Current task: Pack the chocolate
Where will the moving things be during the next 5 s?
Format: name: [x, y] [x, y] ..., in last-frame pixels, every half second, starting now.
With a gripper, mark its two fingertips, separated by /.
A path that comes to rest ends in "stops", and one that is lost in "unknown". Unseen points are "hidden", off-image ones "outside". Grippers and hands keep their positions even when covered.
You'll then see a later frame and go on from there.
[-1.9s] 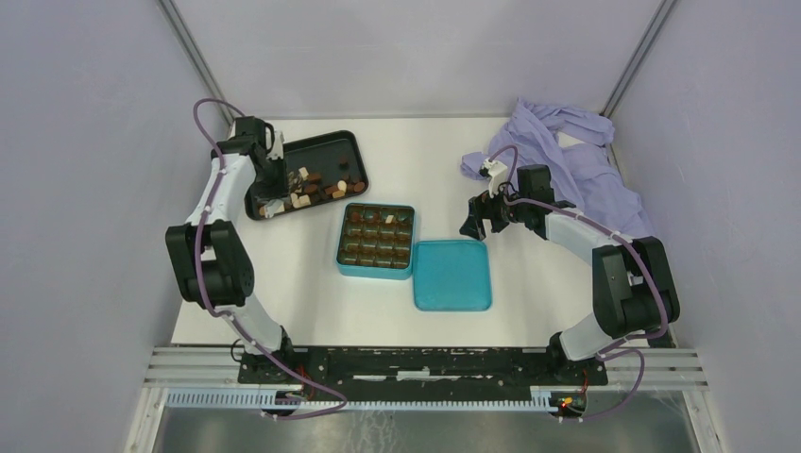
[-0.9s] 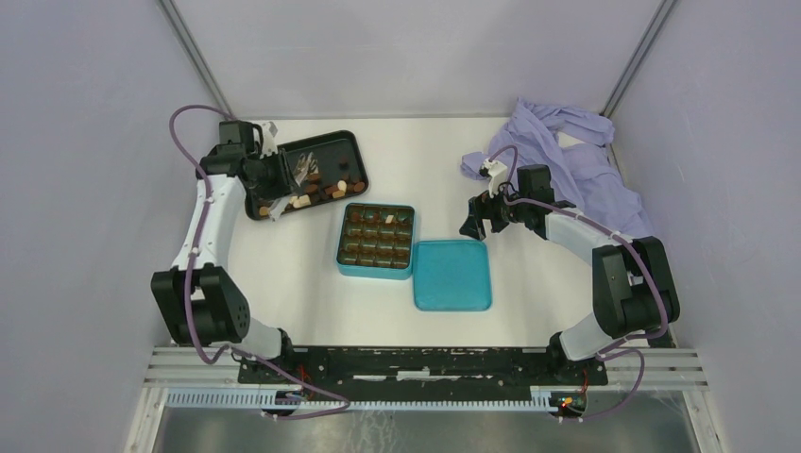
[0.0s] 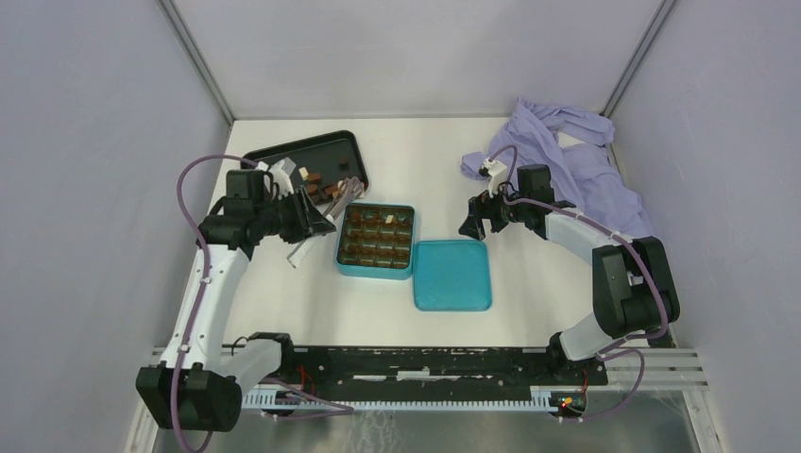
metal tongs: [325, 222] [337, 239] [336, 245] [335, 245] [335, 245] [334, 245] [332, 240] [341, 220] [339, 215] [337, 211] [335, 208]
white chocolate piece: [354, 184] [362, 208] [356, 220] [354, 222] [353, 224] [352, 226] stops
robot's left gripper: [327, 230]/[334, 227] [340, 250]/[349, 249] [333, 252]/[342, 251] [332, 252]/[342, 251] [331, 253]/[341, 251] [330, 252]/[341, 251] [331, 248]/[341, 247] [343, 227]/[352, 226] [347, 218]/[355, 217] [338, 213]/[347, 212] [336, 214]/[344, 213]
robot's right gripper: [460, 230]/[478, 215] [460, 230]/[478, 215] [460, 230]/[478, 215] [460, 230]/[478, 215] [460, 230]/[478, 215] [460, 230]/[478, 215] [459, 231]/[476, 216] [453, 235]/[467, 217] [414, 215]/[427, 196] [409, 217]/[432, 210] [410, 217]/[425, 216]

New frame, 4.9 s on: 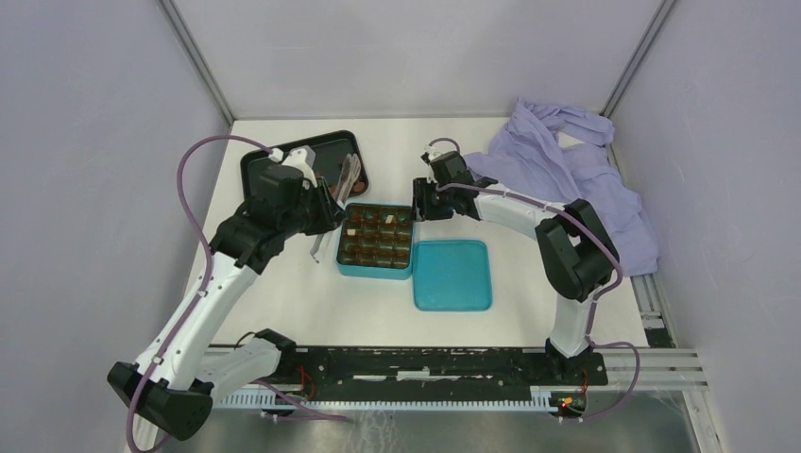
metal tongs: [335, 208] [335, 209] [334, 210] [333, 210] [332, 211] [332, 212] [331, 214] [329, 218] stops
robot's left gripper: [336, 214]/[345, 213] [335, 216]/[344, 214] [335, 218]/[343, 216] [333, 218]/[342, 216] [332, 219]/[341, 218] [332, 221]/[340, 219] [331, 221]/[339, 220] [330, 221]/[339, 220] [328, 227]/[336, 226] stops
robot's right gripper: [411, 218]/[426, 216] [405, 212]/[416, 209] [406, 207]/[411, 205] [401, 204]/[407, 197] [401, 211]/[404, 199] [401, 207]/[401, 206] [403, 193]/[403, 192] [404, 193]/[404, 192] [402, 209]/[405, 191] [418, 180]/[425, 159] [437, 187]/[444, 166]

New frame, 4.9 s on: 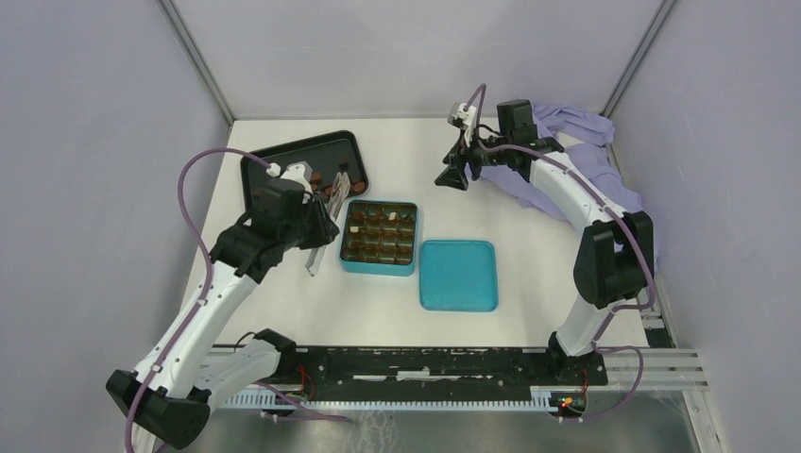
metal tongs: [327, 222] [322, 214] [317, 206] [308, 194] [300, 183] stops
robot's left gripper: [328, 230]/[337, 228] [331, 220]/[340, 218] [321, 211]/[330, 210] [303, 199]/[312, 197] [299, 185]/[308, 183] stops
robot's right gripper: [435, 182]/[442, 161] [452, 185]/[459, 163] [462, 208]/[471, 186] [462, 214]/[471, 193] [461, 215]/[469, 195] stops

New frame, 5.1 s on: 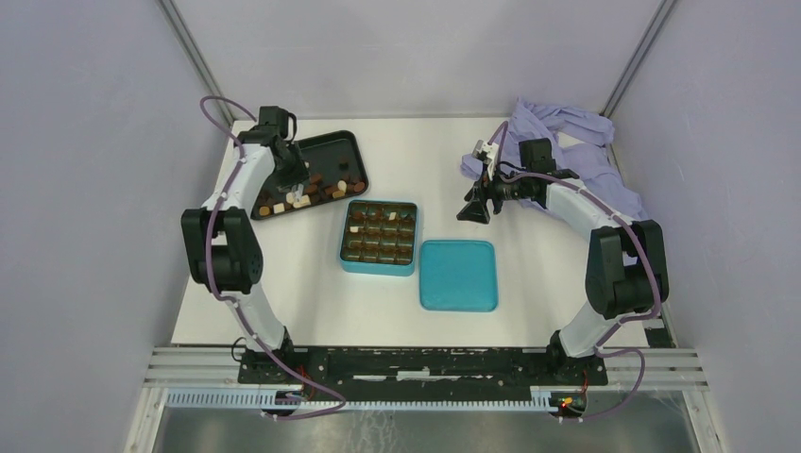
metal tongs: [300, 180] [302, 180] [305, 180] [306, 180] [305, 180] [297, 177] [292, 173] [292, 168] [295, 166] [304, 173] [331, 194]
white chocolate piece: hidden hidden hidden hidden hidden hidden hidden hidden [303, 139] [316, 140] [351, 159]
robot's left gripper: [296, 189]/[307, 185] [299, 185]/[311, 179] [301, 183]/[313, 177] [302, 183]/[311, 178] [302, 182]/[310, 179] [301, 185]/[309, 181] [293, 179]/[301, 174] [295, 178]/[304, 174] [297, 174]/[306, 169] [303, 181]/[311, 177] [326, 199]/[334, 195]

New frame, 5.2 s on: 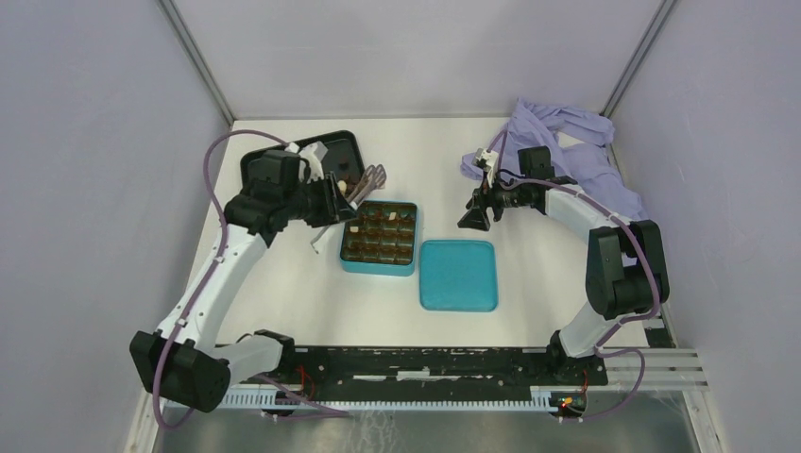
metal tongs: [349, 208] [356, 228] [354, 236] [350, 239] [349, 239] [350, 233] [349, 204] [326, 179] stops
white chocolate piece: [376, 173] [381, 200] [376, 212] [372, 219] stops
robot's left gripper: [348, 216]/[356, 214] [357, 240]/[366, 240] [350, 247]/[359, 246] [348, 247]/[358, 247] [347, 247]/[358, 246] [348, 242]/[359, 242] [346, 209]/[359, 207] [321, 187]/[332, 183] [323, 184]/[334, 180] stops

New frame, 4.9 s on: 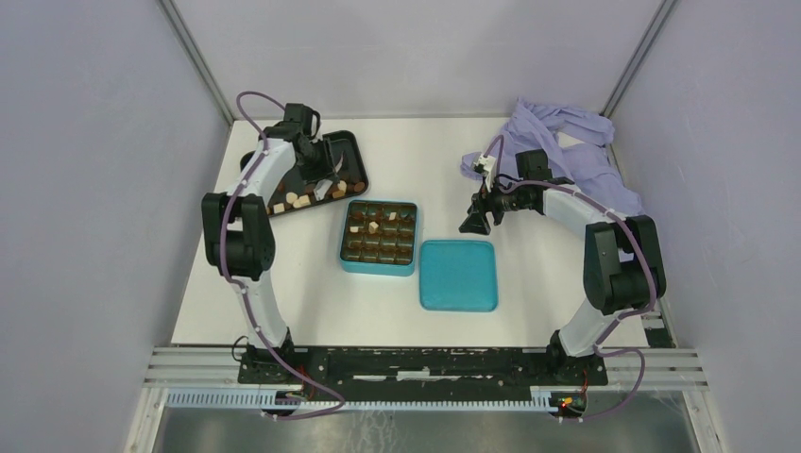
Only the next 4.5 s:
metal tongs: [329, 176] [330, 175] [328, 170] [326, 164] [325, 161] [327, 171] [331, 190] [341, 207] [350, 224] [358, 238]
dark chocolate piece: [343, 165] [343, 165] [338, 157] [336, 144] [336, 134] [343, 136] [352, 152] [364, 169] [375, 187] [381, 206]
robot's left gripper: [326, 185]/[338, 181] [330, 182]/[340, 179] [328, 177]/[337, 174] [325, 175]/[334, 172] [323, 169]/[332, 166] [324, 181]/[334, 179] [332, 196]/[341, 194] [353, 210]/[362, 209] [355, 232]/[365, 232] [355, 246]/[366, 246]
robot's right gripper: [460, 229]/[468, 211] [460, 229]/[468, 211] [460, 229]/[467, 211] [459, 227]/[467, 210] [460, 226]/[467, 209] [466, 226]/[475, 206] [479, 233]/[492, 209] stops

